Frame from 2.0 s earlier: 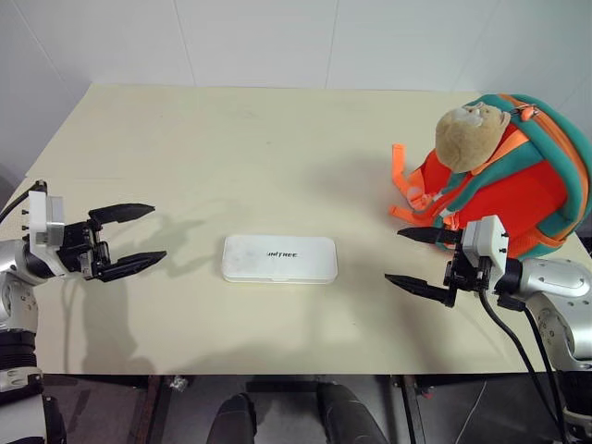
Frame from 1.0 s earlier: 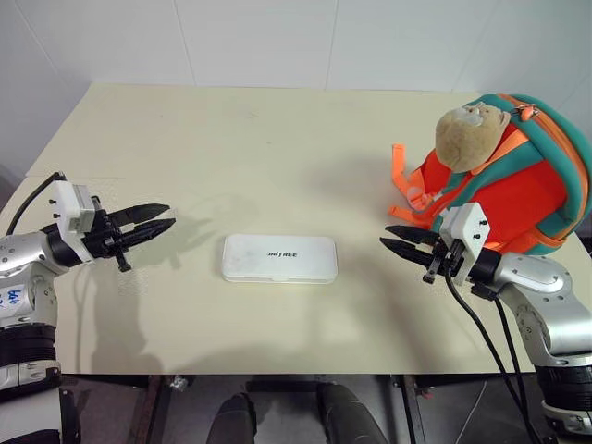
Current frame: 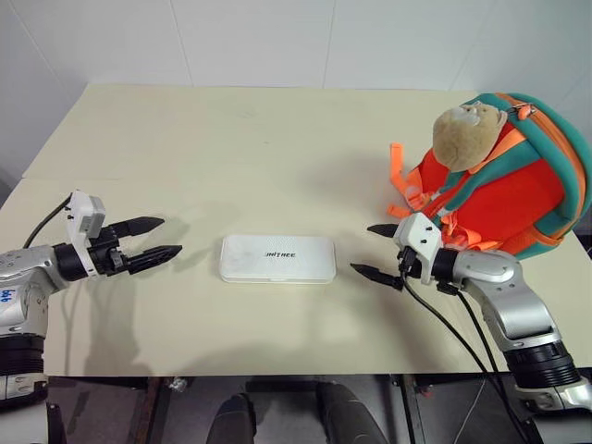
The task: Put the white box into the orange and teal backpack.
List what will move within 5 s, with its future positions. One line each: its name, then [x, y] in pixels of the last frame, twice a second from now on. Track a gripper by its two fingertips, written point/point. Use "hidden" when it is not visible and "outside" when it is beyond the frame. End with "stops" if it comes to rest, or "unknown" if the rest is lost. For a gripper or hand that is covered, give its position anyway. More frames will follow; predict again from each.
white box: [278, 258] [278, 258] [277, 258] [275, 258] [272, 257] [271, 255] [269, 255] [267, 257] [267, 252] [271, 238] [262, 193]
left gripper: [166, 220]/[182, 247] [179, 238]/[195, 256] [193, 250]/[204, 255] [208, 252]/[213, 246] [221, 253]/[226, 243] [229, 255]/[235, 244] [232, 258]/[237, 249] [235, 254]/[239, 247] [234, 246]/[237, 238] [235, 232]/[238, 225] [220, 202]/[222, 194]
right gripper: [366, 228]/[350, 265] [355, 226]/[339, 262] [348, 223]/[333, 259] [345, 224]/[330, 260] [343, 224]/[329, 260] [341, 225]/[328, 262] [339, 227]/[327, 265] [334, 227]/[324, 268] [336, 224]/[325, 265] [349, 203]/[331, 242] [407, 202]/[372, 232]

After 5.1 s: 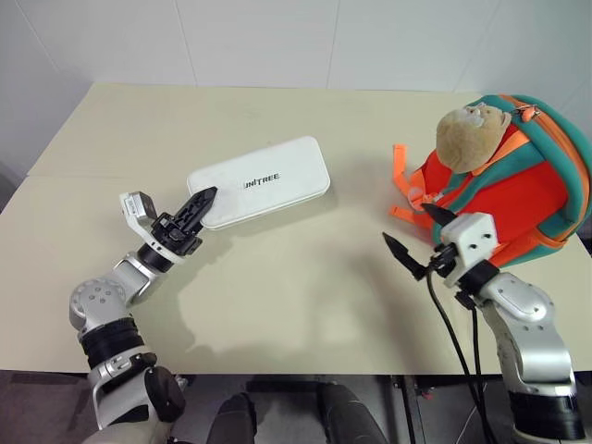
white box: [259, 182] [256, 182] [264, 184] [262, 184] [249, 181] [234, 171] [217, 166] [216, 177] [209, 172] [201, 160] [234, 179]
orange and teal backpack: [503, 180] [503, 180] [504, 180] [505, 177] [494, 178] [444, 189] [392, 212] [388, 236] [387, 218] stops
tan plush keychain: [468, 137] [468, 137] [470, 136] [473, 130] [457, 116] [401, 118] [339, 158] [358, 218] [382, 203] [378, 202] [376, 196]
left gripper: [216, 195]/[217, 187] [215, 197]/[216, 189] [221, 197]/[222, 189] [221, 198]/[221, 191] [209, 194]/[210, 187] [195, 183]/[195, 176] [179, 172]/[178, 166] [176, 176]/[175, 173] [164, 164]/[164, 168] [144, 149]/[147, 162] [171, 157]/[183, 183]
right gripper: [421, 203]/[382, 231] [485, 187]/[433, 200] [489, 175]/[443, 180] [475, 165]/[443, 166] [432, 161]/[407, 165] [376, 190]/[361, 197] [346, 251]/[343, 263] [370, 295]/[370, 310] [382, 270]/[382, 278] [377, 266]/[376, 276] [374, 261]/[374, 270]

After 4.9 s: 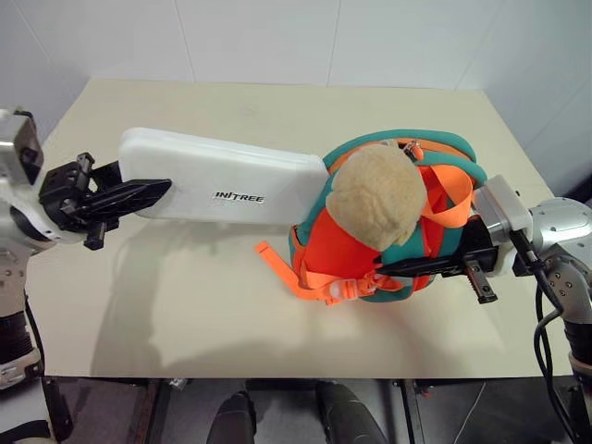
white box: [225, 179] [270, 182] [344, 203] [358, 208] [361, 212] [360, 213] [358, 213] hidden hidden hidden hidden
tan plush keychain: [376, 196] [374, 196] [373, 197] [373, 197] [377, 196] [375, 200] [372, 201] [371, 201] [370, 199] [367, 197] [361, 190]
left gripper: [159, 158]/[172, 183] [220, 153]/[228, 181] [316, 178]/[320, 202] [336, 179]/[338, 201] [333, 173]/[338, 214] [312, 159]/[321, 208] [297, 155]/[310, 191] [309, 177]/[316, 195] [329, 203]/[331, 209] [305, 185]/[306, 197] [280, 148]/[284, 187]
right gripper: [375, 261]/[375, 270] [371, 262]/[370, 272] [365, 261]/[365, 270] [361, 259]/[361, 269] [357, 258]/[357, 268] [356, 258]/[356, 267] [355, 258]/[355, 267] [355, 256]/[355, 265] [353, 253]/[353, 263] [351, 253]/[352, 261] [346, 250]/[345, 259]

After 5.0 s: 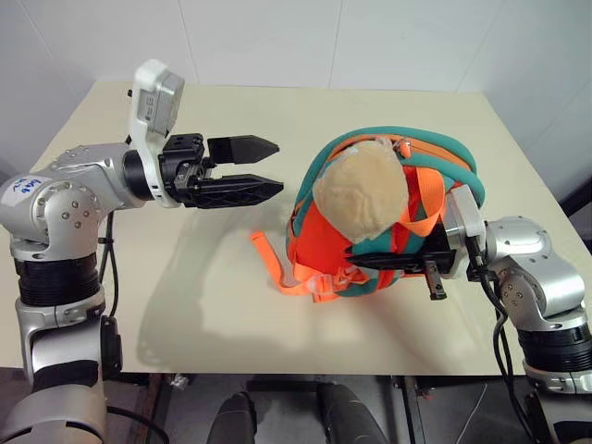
orange and teal backpack: [381, 209] [380, 207] [379, 211] [379, 212] [378, 214] [377, 214] [376, 215] [372, 217] [371, 216] [375, 217] [376, 217]
tan plush keychain: [361, 190] [353, 172] [364, 187] [372, 189] [360, 179] [320, 157] [269, 169] [247, 216] [260, 253] [257, 232] [257, 243]
left gripper: [280, 148]/[284, 187] [314, 149]/[312, 192] [352, 164]/[347, 210] [354, 176]/[351, 205] [340, 170]/[339, 190] [299, 147]/[299, 167] [250, 160]/[251, 177] [234, 207]/[233, 221] [250, 245]/[248, 257] [243, 217]/[244, 235] [228, 203]/[234, 241]
right gripper: [346, 250]/[345, 259] [344, 243]/[343, 253] [343, 249]/[342, 258] [343, 249]/[342, 259] [343, 251]/[341, 260] [344, 253]/[342, 262] [344, 254]/[343, 263] [345, 255]/[343, 264] [346, 253]/[344, 263] [365, 251]/[360, 270] [398, 221]/[381, 283]

